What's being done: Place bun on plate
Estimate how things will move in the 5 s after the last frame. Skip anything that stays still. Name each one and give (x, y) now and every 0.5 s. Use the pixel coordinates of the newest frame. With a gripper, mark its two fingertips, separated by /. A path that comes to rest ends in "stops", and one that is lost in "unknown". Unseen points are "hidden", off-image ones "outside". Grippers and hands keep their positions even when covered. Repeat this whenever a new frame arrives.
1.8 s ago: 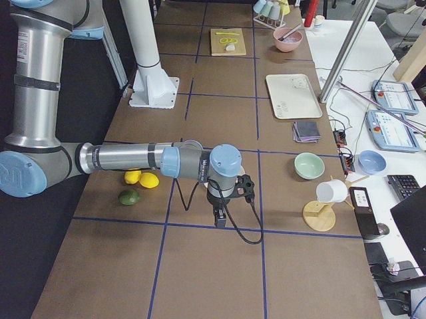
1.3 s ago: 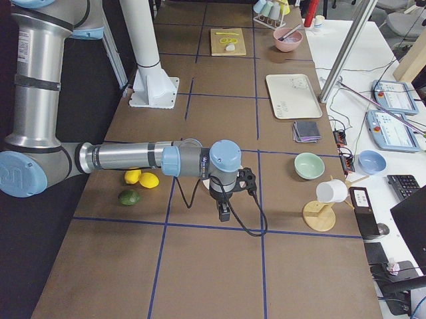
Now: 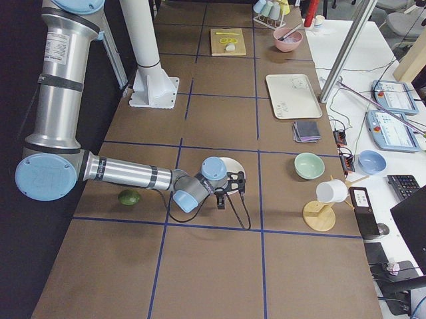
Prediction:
round cream plate: (225, 176) (225, 176) (222, 173) (224, 156) (233, 123) (234, 109) (231, 101) (228, 94) stops
robot's right gripper: (222, 186)/(223, 205) (219, 187)/(220, 201) (220, 193)/(220, 194) (223, 177)/(223, 178) (234, 139)/(234, 140) (238, 106)/(238, 107) (228, 99)/(228, 100) (225, 102)/(225, 103) (228, 97)/(226, 106) (237, 107)/(236, 121) (234, 152)/(238, 169)

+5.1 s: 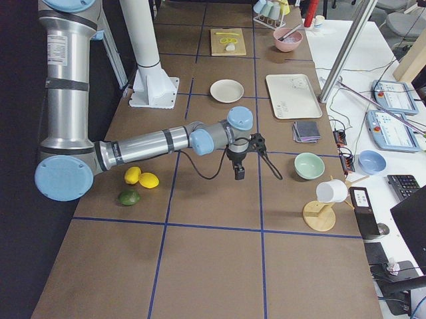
small white bun: (230, 47) (230, 47) (230, 47) (230, 47) (230, 47) (232, 49) (234, 53) (237, 56) (237, 64) (235, 81) (234, 92)
robot's left gripper: outside outside/(242, 0) (246, 6)/(243, 11) (236, 30)/(235, 35) (229, 42)/(229, 49) (227, 46)/(227, 52) (227, 50)/(227, 52) (232, 53)/(232, 54) (233, 70)/(233, 71) (231, 90)/(231, 92) (228, 92)/(228, 96)
robot's right gripper: (232, 161)/(237, 179) (215, 200)/(221, 222) (209, 202)/(211, 226) stops

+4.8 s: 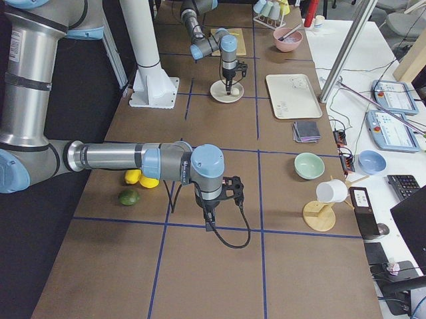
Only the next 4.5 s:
robot's left gripper: (229, 92)/(229, 95) (229, 88)/(227, 95) (232, 72)/(229, 80) (242, 38)/(238, 45) (247, 7)/(243, 13) outside/(235, 0) stops

